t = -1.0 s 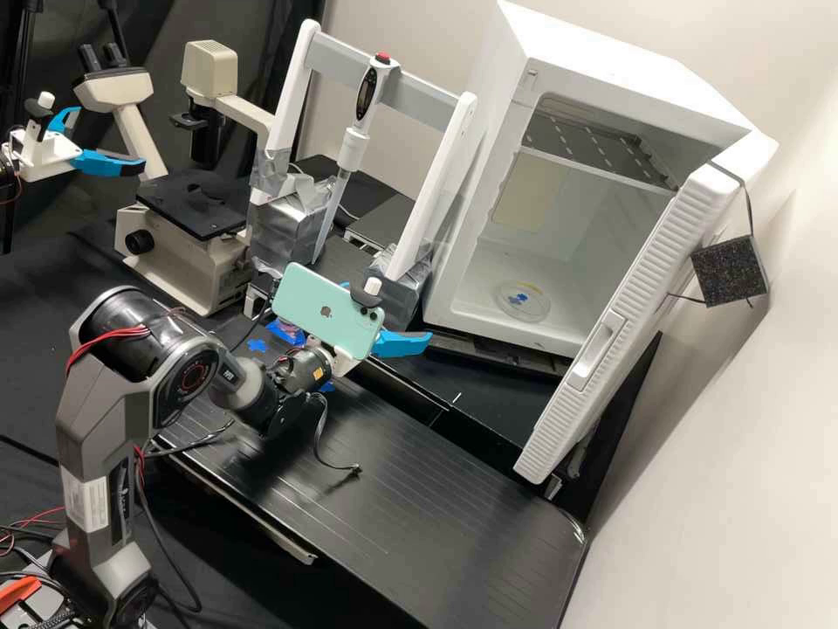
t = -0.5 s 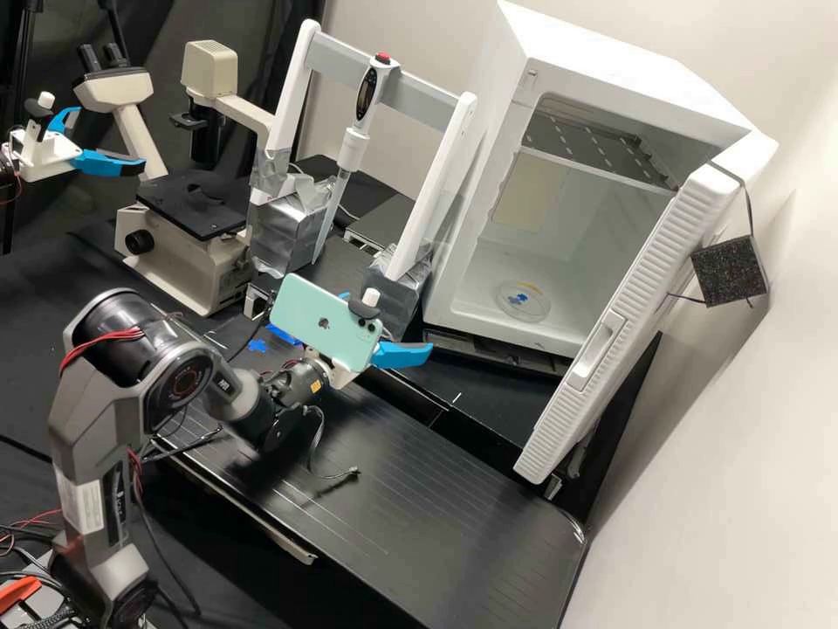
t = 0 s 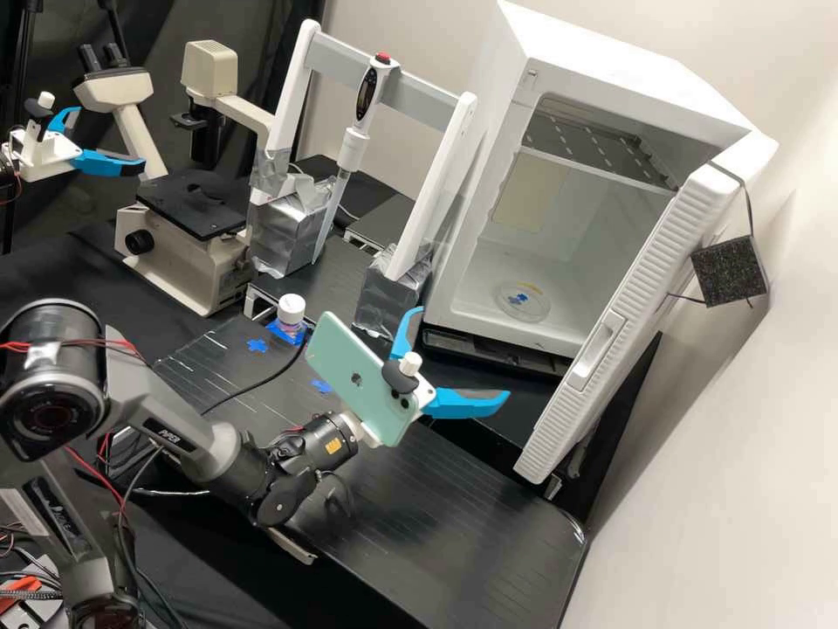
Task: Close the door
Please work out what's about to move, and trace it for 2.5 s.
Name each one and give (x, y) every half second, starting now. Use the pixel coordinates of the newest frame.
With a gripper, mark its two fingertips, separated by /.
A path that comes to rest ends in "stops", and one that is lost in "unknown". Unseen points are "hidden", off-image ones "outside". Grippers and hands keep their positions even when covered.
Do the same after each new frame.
white incubator door: (646, 300) (646, 300) (645, 300) (637, 291) (605, 258) (593, 240)
robot's right gripper: (503, 404)/(403, 306) (578, 432)/(480, 311) (603, 441)/(510, 326) (584, 425)/(491, 311) (519, 335)/(402, 251) (498, 301)/(379, 234)

